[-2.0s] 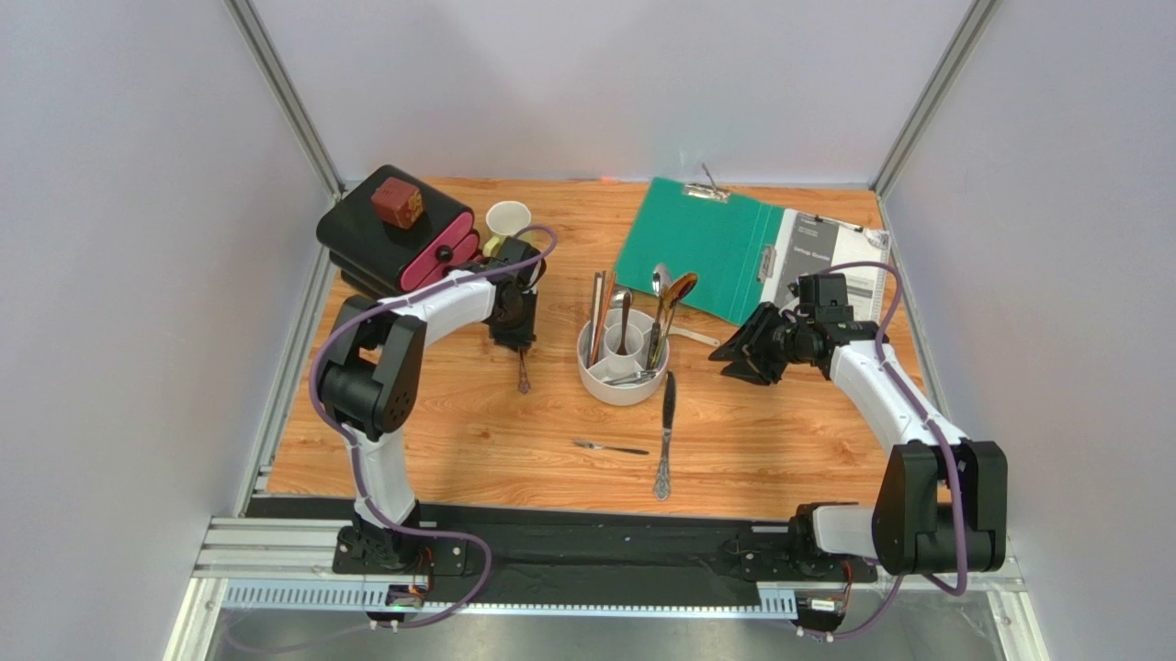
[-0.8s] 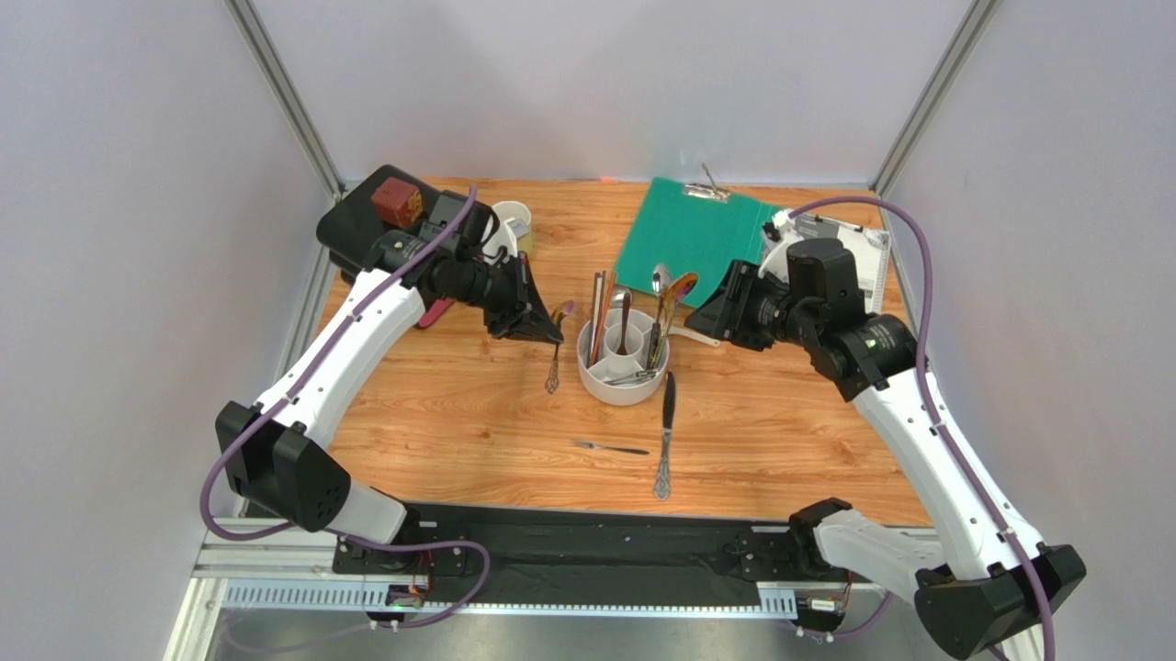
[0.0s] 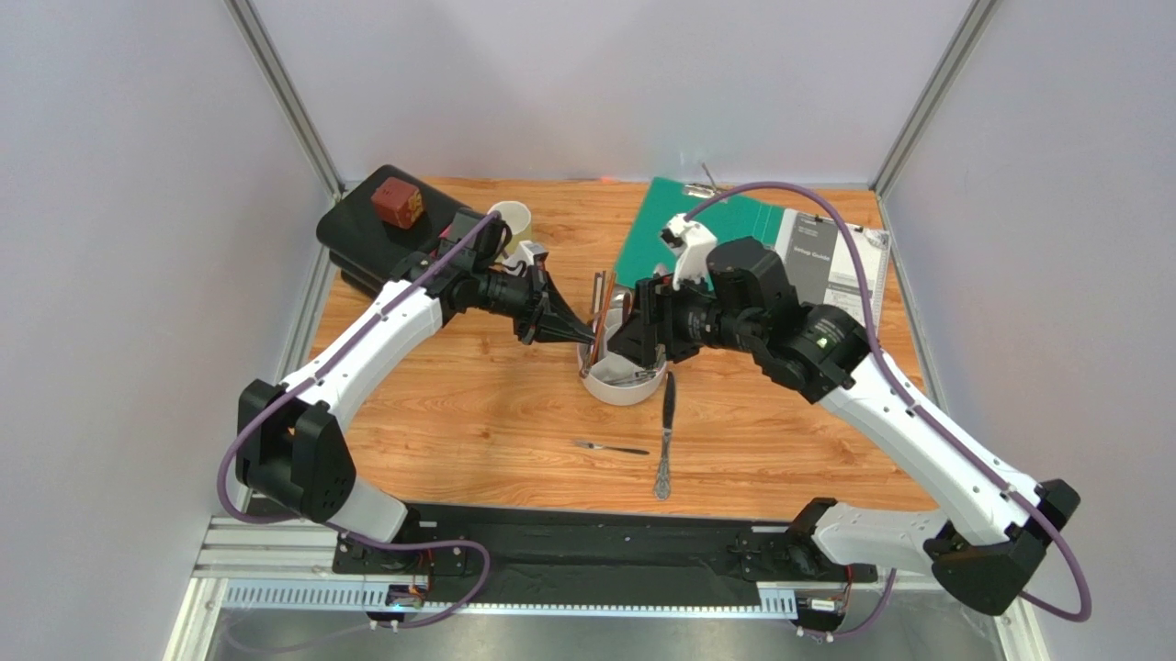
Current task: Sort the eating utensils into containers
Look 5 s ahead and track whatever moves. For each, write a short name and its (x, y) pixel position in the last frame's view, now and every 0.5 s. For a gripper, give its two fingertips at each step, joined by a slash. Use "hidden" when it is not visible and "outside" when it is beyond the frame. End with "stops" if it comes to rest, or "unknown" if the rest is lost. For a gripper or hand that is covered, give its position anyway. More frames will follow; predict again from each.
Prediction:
robot's right gripper: (610, 344)/(640, 333) (573, 345)/(599, 334) (573, 356)/(599, 346) (580, 364)/(607, 355) (579, 358)/(607, 349) (583, 349)/(612, 342) (587, 333)/(614, 329) (597, 331)/(613, 331) (594, 333)/(610, 333) (622, 353)/(645, 346) (674, 357)/(704, 342)

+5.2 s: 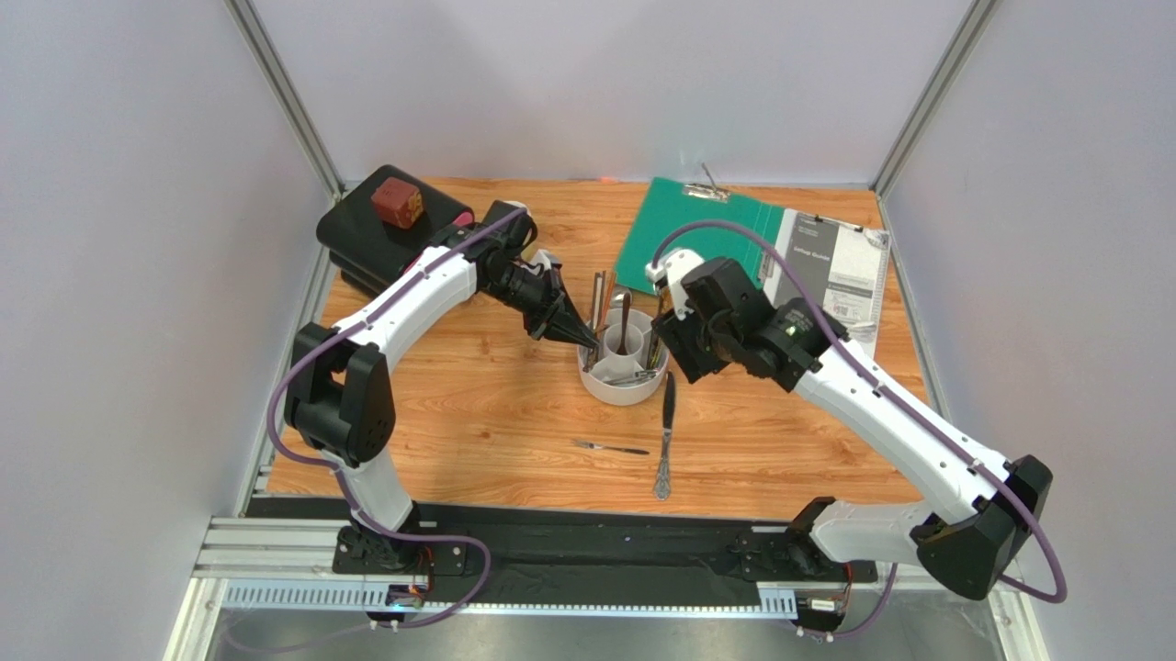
small copper utensil: (594, 338) (590, 340) (590, 347) (587, 347) (583, 350) (581, 351) hidden hidden (592, 332) (609, 295) (614, 295)
robot's left gripper: (598, 345)/(598, 345) (595, 343)/(595, 343) (595, 346)/(595, 346) (592, 344)/(592, 344) (589, 347)/(589, 347) (589, 346)/(589, 346) (588, 348)/(588, 348) (591, 341)/(592, 340) (575, 328)/(576, 326) (555, 319)/(555, 318) (547, 308)/(548, 308)
robot's right gripper: (683, 361)/(710, 340) (625, 366)/(642, 327) (579, 369)/(585, 324) (581, 399)/(581, 354) (574, 398)/(574, 352) (559, 390)/(559, 346) (549, 346)/(549, 346) (552, 333)/(552, 333) (571, 326)/(571, 326) (597, 271)/(597, 271) (598, 268)/(598, 268)

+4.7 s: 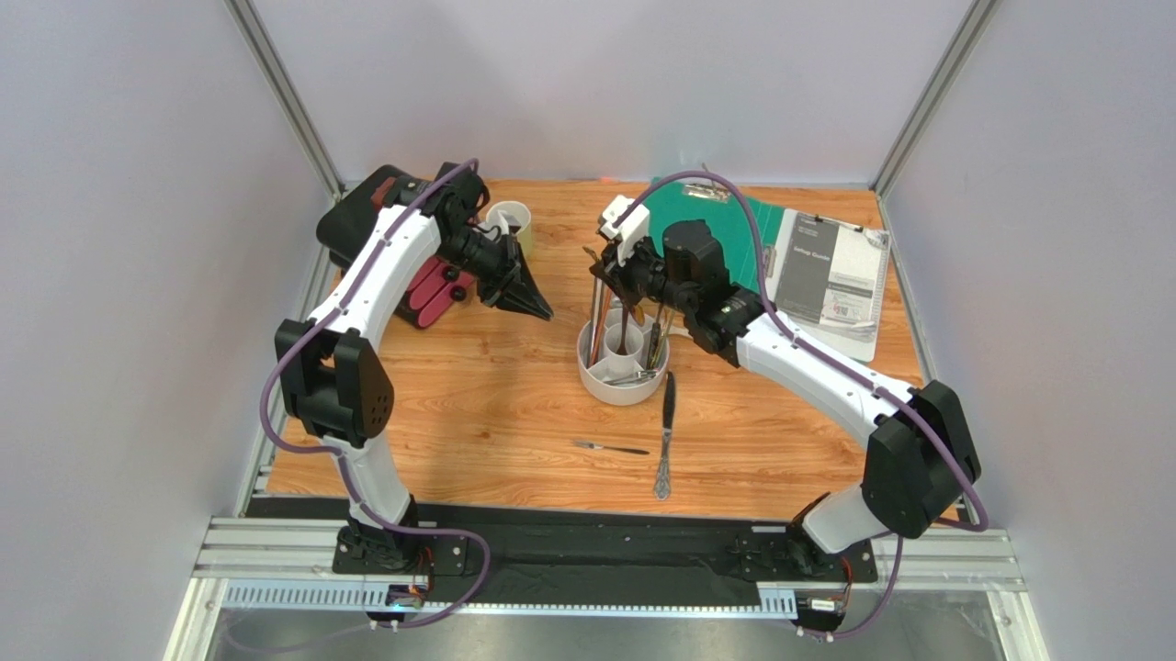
small copper utensil: (612, 285) (615, 302) (616, 310) (620, 319) (628, 323) (634, 323) (621, 318) (598, 309) (580, 309) (551, 321) (551, 321)
white round utensil caddy: (623, 358) (623, 358) (623, 358) (623, 358) (623, 358) (623, 358) (617, 355) (600, 348) (570, 345) (545, 354) (544, 354)
robot's left gripper: (551, 315)/(551, 314) (546, 309)/(546, 309) (544, 315)/(544, 315) (547, 320)/(548, 320) (577, 338)/(579, 337) (577, 351)/(579, 350) (576, 354)/(576, 354) (553, 342)/(553, 342) (527, 336)/(527, 336) (499, 351)/(499, 351) (483, 334)/(495, 334)
robot's right gripper: (595, 266)/(595, 266) (601, 278)/(601, 278) (600, 286)/(600, 286) (598, 304)/(605, 299) (625, 280)/(642, 269) (676, 271)/(698, 262) (690, 278)/(713, 269) (698, 289)/(720, 281) (686, 321)/(709, 313) (656, 348)/(684, 336) (625, 329)/(654, 316)

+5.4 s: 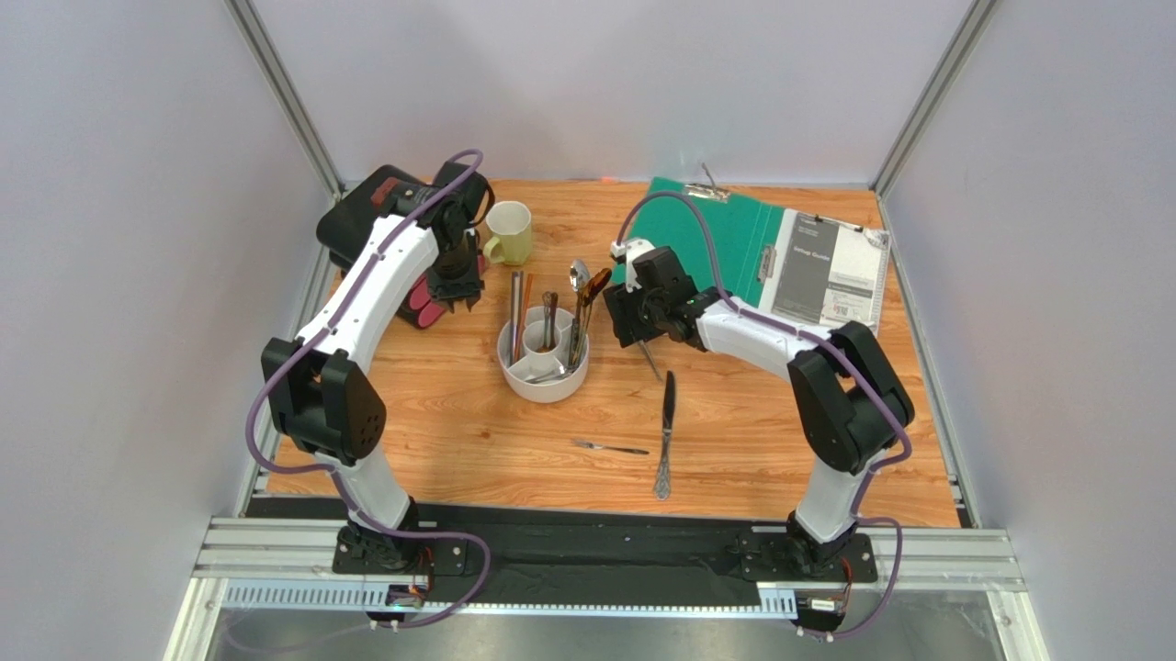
long silver spoon: (636, 332) (636, 332) (646, 342) (665, 359) (682, 338) (688, 322) (673, 317) (652, 313) (634, 311) (612, 325) (586, 356)
robot's left gripper: (455, 309)/(468, 308) (450, 311)/(463, 309) (450, 311)/(463, 309) (449, 315)/(462, 314) (454, 318)/(466, 317) (457, 315)/(469, 313) (520, 295)/(533, 292) (581, 287)/(593, 284) (574, 279)/(586, 277) (468, 278)/(481, 272) (461, 293)/(474, 287)
robot's right gripper: (618, 332)/(647, 320) (620, 334)/(643, 324) (631, 336)/(640, 332) (666, 362)/(667, 361) (687, 336)/(688, 336) (702, 309)/(703, 309) (678, 327)/(680, 327) (642, 307)/(643, 306) (639, 312)/(640, 311) (619, 317)/(620, 316) (596, 362)/(597, 361)

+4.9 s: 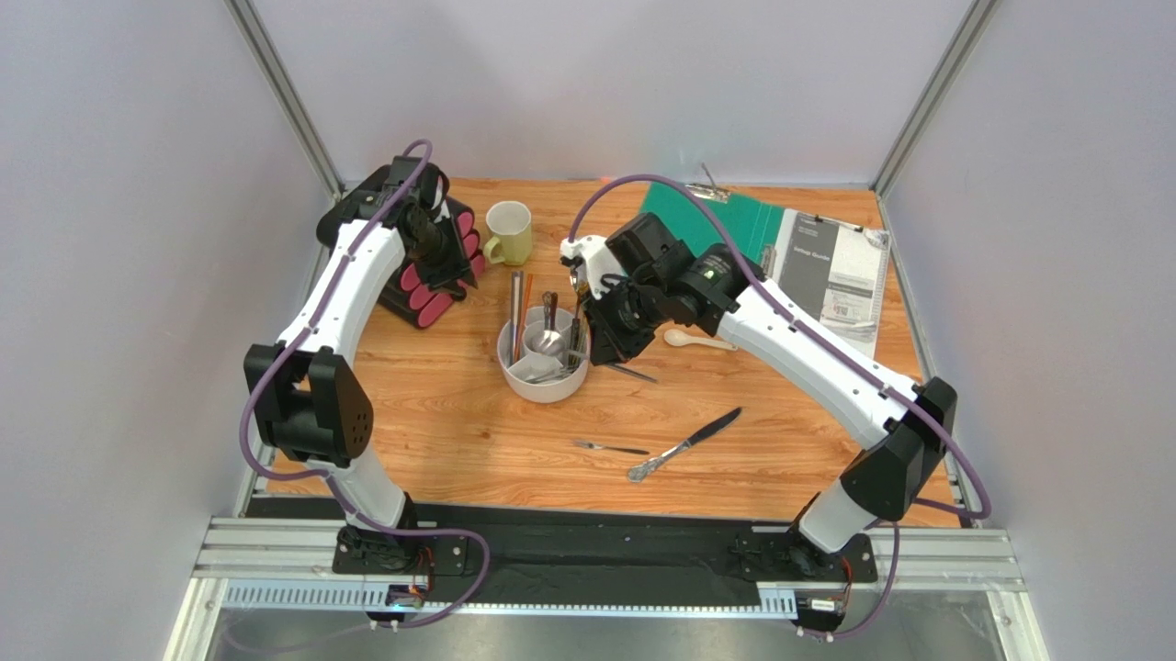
long silver spoon: (590, 358) (573, 349) (577, 349) (575, 347) (573, 342) (573, 340) (573, 338) (576, 337) (616, 373) (627, 373) (627, 373)
robot's left gripper: (462, 290)/(475, 285) (456, 304)/(468, 299) (466, 302)/(479, 297) (492, 312)/(505, 309) (513, 318)/(524, 316) (527, 336)/(537, 335) (535, 342)/(545, 342) (539, 345)/(548, 345) (537, 347)/(547, 346) (532, 332)/(543, 331) (520, 308)/(534, 307)
robot's right gripper: (598, 358)/(599, 357) (578, 349)/(579, 348) (582, 349)/(583, 348) (581, 347)/(581, 346) (579, 339)/(580, 338) (577, 336)/(578, 336) (577, 333)/(577, 333) (576, 324)/(576, 324) (569, 307)/(571, 305) (615, 313)/(627, 309) (688, 336)/(715, 332)

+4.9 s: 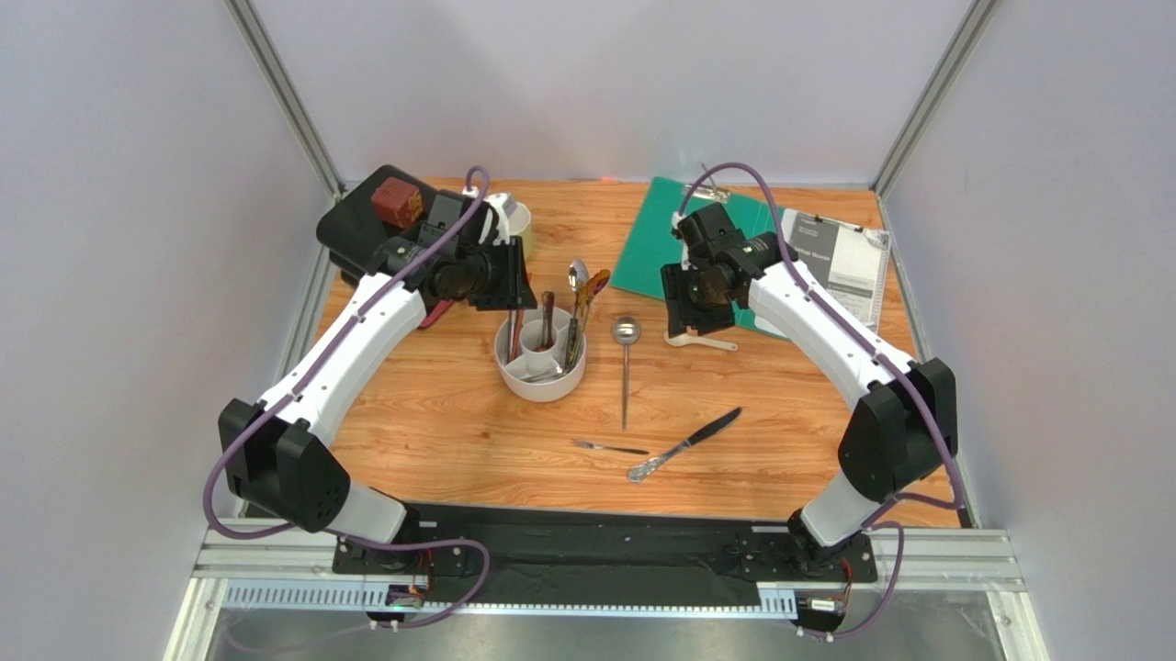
robot's left gripper: (522, 305)/(536, 304) (515, 316)/(529, 315) (582, 261)/(594, 267) (643, 304)/(651, 312) (693, 310)/(701, 322) (703, 321)/(709, 335) (695, 334)/(700, 352) (697, 337)/(702, 357) (700, 327)/(706, 349) (692, 335)/(699, 358) (696, 351)/(702, 368)
robot's right gripper: (675, 333)/(700, 330) (692, 330)/(715, 330) (707, 310)/(726, 326) (757, 321)/(772, 344) (752, 360)/(769, 383) (760, 385)/(779, 408) (760, 411)/(779, 433) (763, 411)/(781, 433) stops

